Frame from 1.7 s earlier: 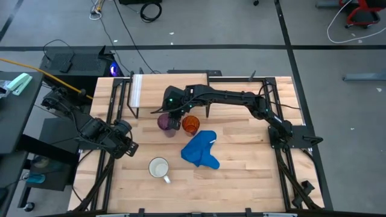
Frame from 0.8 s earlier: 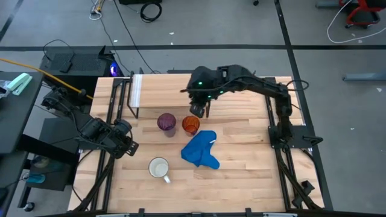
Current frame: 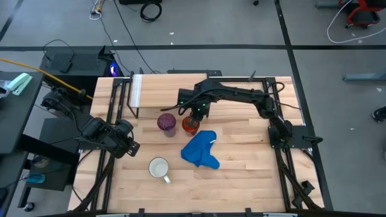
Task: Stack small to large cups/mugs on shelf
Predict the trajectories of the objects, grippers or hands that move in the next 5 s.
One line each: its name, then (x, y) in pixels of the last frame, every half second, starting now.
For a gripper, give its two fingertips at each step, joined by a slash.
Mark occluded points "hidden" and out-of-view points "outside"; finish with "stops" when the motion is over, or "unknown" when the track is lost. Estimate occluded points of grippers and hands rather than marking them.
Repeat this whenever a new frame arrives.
robot's right gripper: (196, 118)/(198, 115) (197, 121)/(199, 118) (198, 121)/(200, 119) (195, 122)/(198, 120) (196, 121)/(198, 119) (196, 123)/(198, 120) (199, 120)/(202, 118) (208, 128)/(211, 127) (200, 126)/(203, 126) stops

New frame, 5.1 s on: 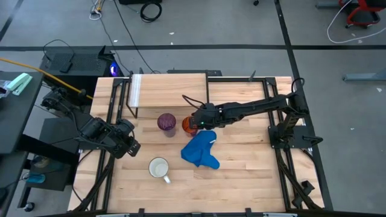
orange translucent cup: (190, 127) (188, 127) (188, 128) (188, 129) (190, 129) (199, 115) (196, 83) (197, 68) (192, 80) (193, 84) (196, 83)
robot's right gripper: (197, 124)/(201, 124) (194, 126)/(197, 126) (195, 126)/(198, 126) (195, 126)/(196, 126) (197, 128)/(197, 128) (206, 109)/(206, 109) (206, 79)/(206, 79) (208, 61)/(208, 61) (197, 77)/(198, 77) (203, 78)/(203, 78) (203, 78)/(203, 78)

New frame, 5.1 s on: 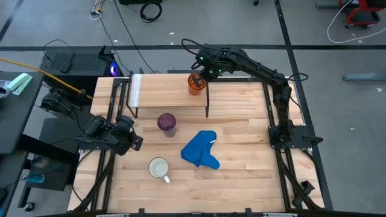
robot's right gripper: (203, 78)/(203, 78) (203, 78)/(204, 78) (203, 79)/(204, 78) (202, 78)/(203, 77) (202, 78)/(203, 77) (201, 78)/(203, 77) (200, 77)/(202, 75) (199, 77)/(202, 76) (203, 75)/(206, 74) (209, 68)/(212, 66) (214, 74)/(217, 72)

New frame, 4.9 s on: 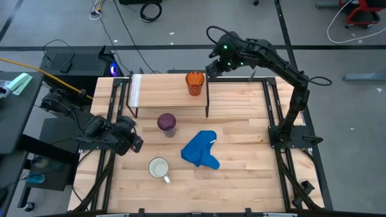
yellow and white mug: (159, 169) (159, 169) (159, 169) (159, 169) (159, 169) (159, 169) (160, 169) (159, 164) (157, 140) (159, 108) (160, 91)
robot's left gripper: (140, 138)/(140, 138) (144, 151)/(144, 152) (146, 157)/(148, 159) (150, 159)/(155, 162) (151, 159)/(155, 163) (151, 159)/(156, 162) (153, 161)/(154, 161) (156, 165)/(156, 165) (148, 136)/(148, 137) (151, 93)/(151, 94) (151, 75)/(151, 76)
robot's right gripper: (211, 68)/(214, 67) (220, 102)/(223, 99) (238, 127)/(241, 124) (247, 133)/(249, 130) (244, 133)/(247, 130) (244, 133)/(246, 130) stops

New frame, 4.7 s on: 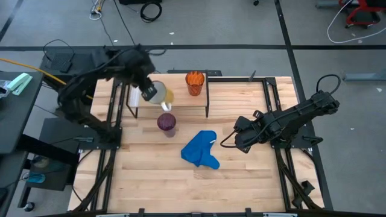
yellow and white mug: (160, 95) (160, 89) (160, 84) (164, 83) (168, 83) (168, 83) (167, 81) (167, 81) (168, 82) (167, 83) (164, 85)
robot's left gripper: (153, 85)/(153, 85) (151, 74)/(151, 74) (157, 74)/(157, 74) (163, 73)/(163, 73) (165, 73)/(165, 74) (165, 73)/(165, 74) (163, 71)/(163, 71) (163, 72)/(164, 72) (164, 72)/(164, 72) (163, 72)/(163, 73) (161, 78)/(161, 78)
robot's right gripper: (242, 133)/(244, 131) (241, 133)/(242, 130) (237, 130)/(239, 128) (236, 129)/(238, 127) (235, 129)/(237, 127) stops

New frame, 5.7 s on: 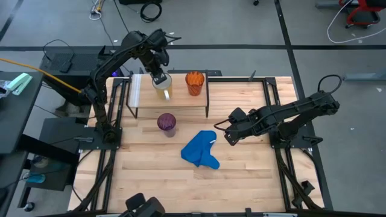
yellow and white mug: (162, 86) (162, 86) (165, 87) (170, 88) stops
robot's left gripper: (159, 76)/(160, 78) (162, 73)/(164, 76) (166, 74)/(168, 77) (170, 76)/(170, 77) (166, 72)/(167, 74) (165, 70)/(166, 75) (166, 66)/(169, 71) (178, 84)/(179, 88) (182, 87)/(183, 90) stops

